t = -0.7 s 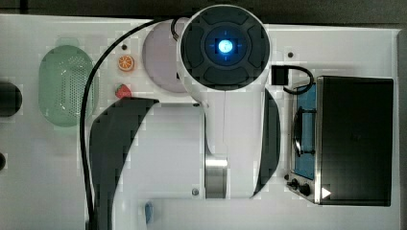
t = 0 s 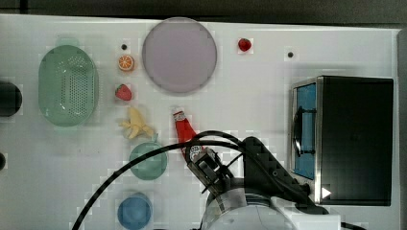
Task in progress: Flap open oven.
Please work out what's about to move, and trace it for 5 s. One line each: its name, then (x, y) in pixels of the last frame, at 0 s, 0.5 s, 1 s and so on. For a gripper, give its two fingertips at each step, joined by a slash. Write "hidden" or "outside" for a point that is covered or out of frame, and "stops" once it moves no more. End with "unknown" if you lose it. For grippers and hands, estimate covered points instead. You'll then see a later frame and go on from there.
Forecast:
blue oven door with black handle: (305, 132) (305, 132) (305, 132) (305, 132) (305, 132) (305, 132) (305, 132) (303, 131) (292, 131) (282, 130) (274, 129)
gripper: (241, 196)/(213, 162) (236, 174)/(227, 163) (260, 162)/(251, 152) (308, 140)/(297, 135) (316, 139)/(305, 137) (316, 143)/(306, 141) (317, 133)/(307, 132) (310, 130)/(300, 130) (294, 128)/(283, 129) (269, 126)/(259, 127) (251, 132)/(243, 133)

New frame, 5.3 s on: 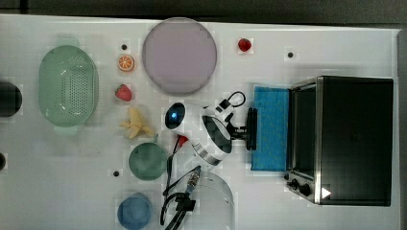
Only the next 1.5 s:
gripper: (245, 136)/(238, 137) (241, 134)/(233, 134) (224, 115)/(215, 110) (233, 98)/(224, 91)

